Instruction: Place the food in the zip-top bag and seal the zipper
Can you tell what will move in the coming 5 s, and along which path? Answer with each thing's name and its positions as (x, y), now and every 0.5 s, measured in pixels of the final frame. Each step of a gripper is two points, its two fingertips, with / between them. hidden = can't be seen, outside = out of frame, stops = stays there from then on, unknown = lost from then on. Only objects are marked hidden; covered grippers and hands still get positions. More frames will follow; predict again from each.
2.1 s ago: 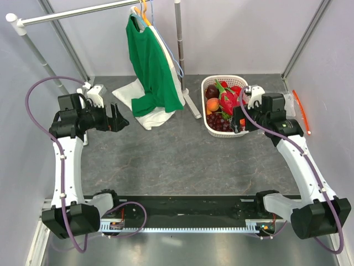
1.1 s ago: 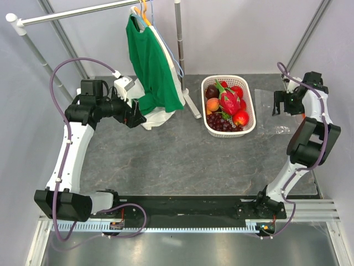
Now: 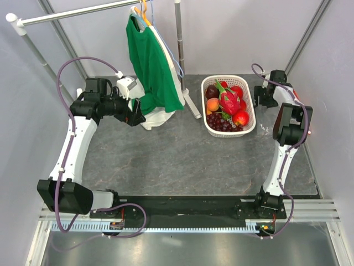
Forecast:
clear zip-top bag with orange zipper: (280, 112) (292, 110) (231, 116) (221, 135) (215, 145) (212, 143) (203, 138) (192, 138) (182, 146) (171, 152) (168, 155)
robot's left gripper: (132, 111)/(145, 119) (133, 106)/(147, 113) (123, 102)/(137, 105) (126, 109)/(140, 113) (138, 116)/(147, 127) (141, 116)/(150, 128) (144, 118)/(154, 132) (158, 119)/(171, 124) (171, 134)/(184, 130) (172, 137)/(184, 130) (177, 137)/(179, 136)
robot's right gripper: (255, 107)/(268, 107) (278, 98)/(278, 98) (222, 117)/(222, 117) (199, 152)/(205, 137) (221, 121)/(228, 109) (220, 122)/(223, 115) (221, 116)/(221, 116) (205, 128)/(205, 128) (201, 137)/(201, 137) (193, 139)/(193, 139) (189, 141)/(189, 141)

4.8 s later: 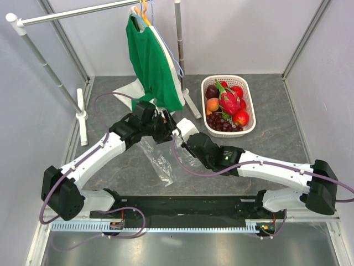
clear zip-top bag with orange zipper: (170, 153) (167, 156) (163, 153) (164, 153) (169, 145) (169, 142) (170, 142) (172, 139) (167, 138) (162, 142) (159, 144)
robot's left gripper: (173, 138)/(183, 131) (177, 136)/(177, 136) (177, 143)/(177, 143) (178, 149)/(178, 149) (170, 139)/(183, 143) (172, 132)/(187, 135) (178, 135)/(186, 138) (169, 130)/(169, 130) (157, 128)/(157, 128) (159, 137)/(159, 137) (161, 136)/(161, 136)
robot's right gripper: (190, 140)/(190, 140) (184, 148)/(190, 141) (179, 149)/(189, 138) (178, 154)/(185, 147) (186, 149)/(186, 149) (185, 143)/(185, 143) (183, 142)/(183, 142) (189, 142)/(189, 142) (189, 142)/(190, 142) (186, 139)/(196, 134) (224, 104)/(238, 100)

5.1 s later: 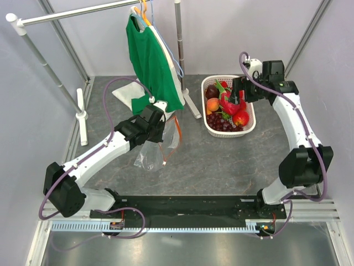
pink dragon fruit: (228, 101) (228, 101) (229, 103) (228, 104) (227, 104) (227, 105) (227, 107) (226, 108) (228, 111) (223, 113) (211, 117)
robot's right gripper: (228, 101)/(244, 97) (231, 102)/(247, 96) (224, 100)/(238, 94) (226, 101)/(233, 98) (225, 95)/(238, 93) (222, 101)/(236, 98) (219, 105)/(234, 103) (219, 107)/(234, 104) (224, 107)/(236, 107) (222, 110)/(233, 111) (213, 111)/(220, 115)

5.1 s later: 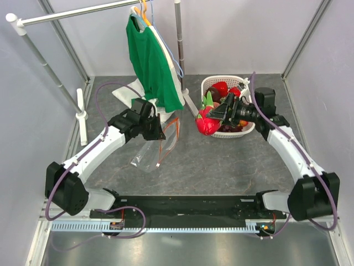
clear zip-top bag with orange zipper: (157, 144) (156, 145) (156, 145) (155, 149) (154, 155) (152, 154) (156, 153) (156, 150) stops
pink dragon fruit: (208, 119) (189, 123) (180, 132) (177, 136) (179, 140) (176, 145) (169, 150) stops
robot's right gripper: (207, 116)/(214, 120) (187, 120)/(193, 126) (176, 128)/(183, 135) (177, 131)/(188, 136) (173, 138)/(188, 139) (171, 146)/(184, 144) (168, 140)/(179, 135) (190, 137)/(198, 136) (187, 137)/(193, 136) (180, 140)/(185, 137) (177, 141)/(182, 138)

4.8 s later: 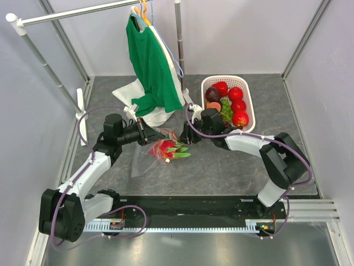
clear zip-top bag with orange zipper: (155, 150) (155, 150) (161, 141) (164, 145) stops
pink dragon fruit: (166, 149) (166, 150) (161, 146) (162, 154) (163, 158) stops
dark red apple: (212, 94) (212, 94) (212, 94) (212, 94) (212, 94) (212, 94) (212, 94) (212, 95) (213, 95) (214, 93) (191, 117)
robot's left gripper: (164, 136)/(164, 136) (164, 136)/(164, 136) (158, 132)/(158, 132) (152, 131)/(152, 131) (157, 129)/(157, 129) (160, 130)/(160, 130) (161, 131)/(161, 131) stops
robot's right gripper: (178, 140)/(183, 138) (180, 140)/(180, 140) (180, 133)/(180, 133) (178, 131)/(178, 131) (184, 118)/(193, 116) (217, 114)/(231, 109) (214, 100)/(229, 96) (208, 95)/(222, 88) (208, 100)/(218, 93) (217, 88)/(229, 83) (190, 126)/(197, 117)

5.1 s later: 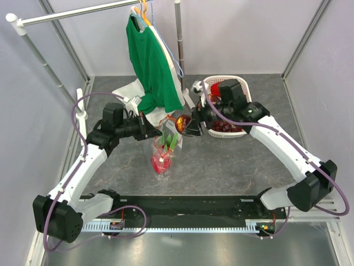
dark red apple: (184, 124) (171, 130) (169, 142) (169, 142) (169, 142) (169, 142) (169, 142) (169, 143) (169, 145) (170, 148) (170, 148)
orange peach: hidden hidden hidden (213, 108) (213, 108) (213, 109) (215, 100) (205, 108) (183, 129) (172, 134) (178, 138)
robot's right gripper: (183, 132)/(190, 121) (167, 136)/(176, 128) (176, 128)/(187, 120) (213, 96)/(229, 94) (210, 106)/(225, 103) (207, 111)/(221, 109) (211, 109)/(221, 107) (206, 109)/(213, 103) (181, 131)/(186, 122) (169, 139)/(175, 129) (168, 142)/(179, 126)

